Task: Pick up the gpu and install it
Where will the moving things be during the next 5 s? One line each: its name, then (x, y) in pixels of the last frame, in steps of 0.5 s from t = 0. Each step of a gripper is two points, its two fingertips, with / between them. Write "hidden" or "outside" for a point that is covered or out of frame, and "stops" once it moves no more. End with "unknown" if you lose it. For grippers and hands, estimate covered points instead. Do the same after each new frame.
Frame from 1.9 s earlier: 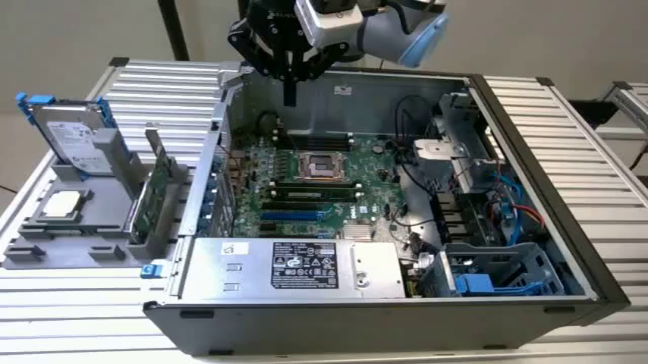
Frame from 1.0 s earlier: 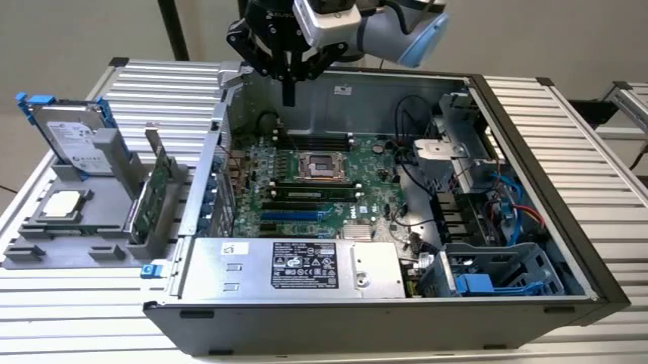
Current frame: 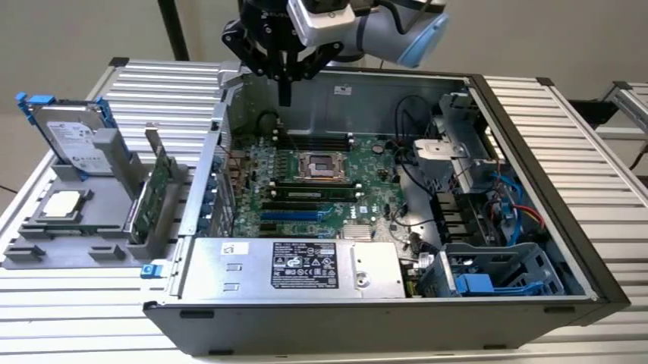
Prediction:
gripper: (287, 103)/(287, 103) (285, 103)/(285, 103) (283, 103)/(283, 103) (280, 103)/(280, 103) (278, 103)/(278, 103) (275, 103)/(275, 103) (273, 103)/(273, 103) (270, 103)/(270, 103) (267, 103)/(267, 103) (265, 103)/(265, 103) (262, 103)/(262, 103)

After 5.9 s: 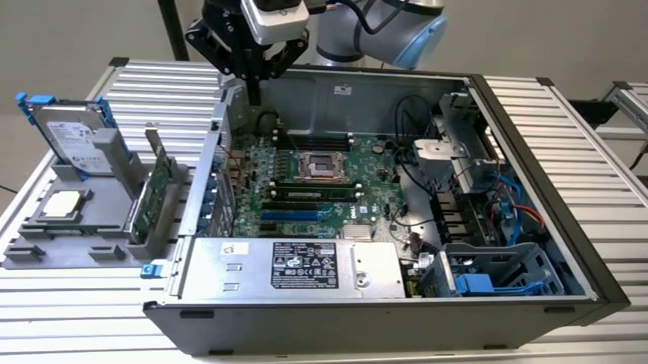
gripper: (258, 103)/(258, 103) (255, 103)/(255, 103) (252, 102)/(252, 102) (248, 102)/(248, 102) (243, 102)/(243, 102) (235, 102)/(235, 102) (227, 103)/(227, 103) (220, 103)/(220, 103) (214, 104)/(214, 104) (209, 104)/(209, 104) (203, 104)/(203, 104)

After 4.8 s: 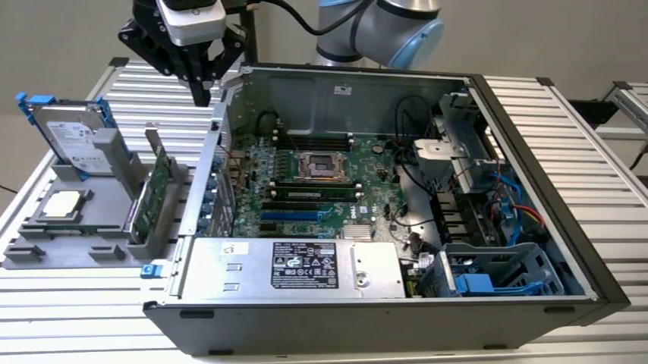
gripper: (206, 104)/(206, 104) (200, 104)/(200, 104) (196, 104)/(196, 104) (191, 104)/(191, 104) (186, 105)/(186, 105) (181, 105)/(181, 105) (175, 105)/(175, 105) (167, 105)/(167, 105) (160, 106)/(160, 106) (152, 106)/(152, 106) (143, 107)/(143, 107)

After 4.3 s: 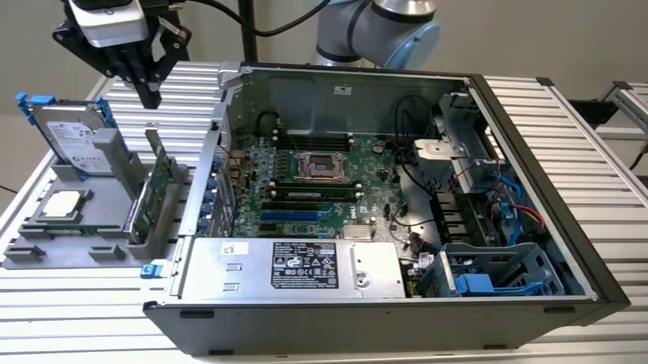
gripper: (155, 106)/(155, 106) (146, 106)/(146, 106) (138, 107)/(138, 107) (130, 107)/(130, 107) (123, 107)/(123, 107) (116, 107)/(116, 107) (110, 107)/(110, 107) (105, 107)/(105, 107) stops

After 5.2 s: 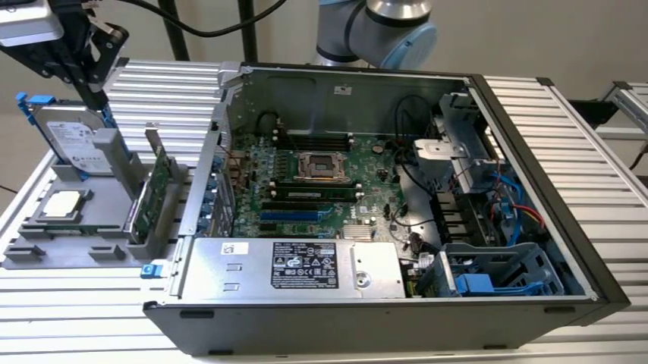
gripper: (101, 107)/(101, 107) (134, 100)/(58, 96) (133, 100)/(57, 96) (134, 100)/(58, 96) (135, 102)/(59, 97) (136, 103)/(60, 99) (137, 105)/(62, 101) (139, 107)/(64, 103) (140, 110)/(67, 105) (142, 112)/(69, 108) (144, 114)/(71, 110)

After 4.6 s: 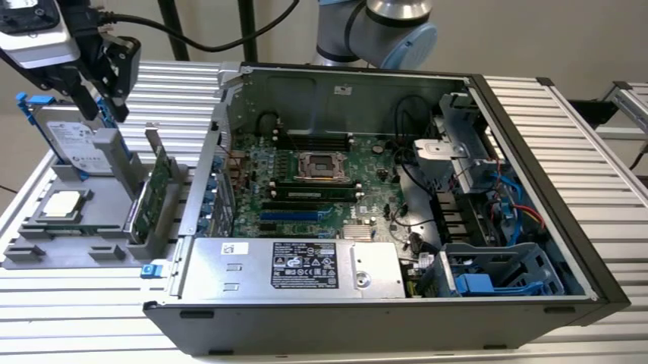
gripper: (142, 112)/(69, 108) (144, 114)/(71, 110) (145, 116)/(73, 112) (146, 117)/(74, 113) (147, 119)/(75, 115) (147, 120)/(75, 116) (148, 120)/(76, 116) (148, 121)/(77, 117) stops

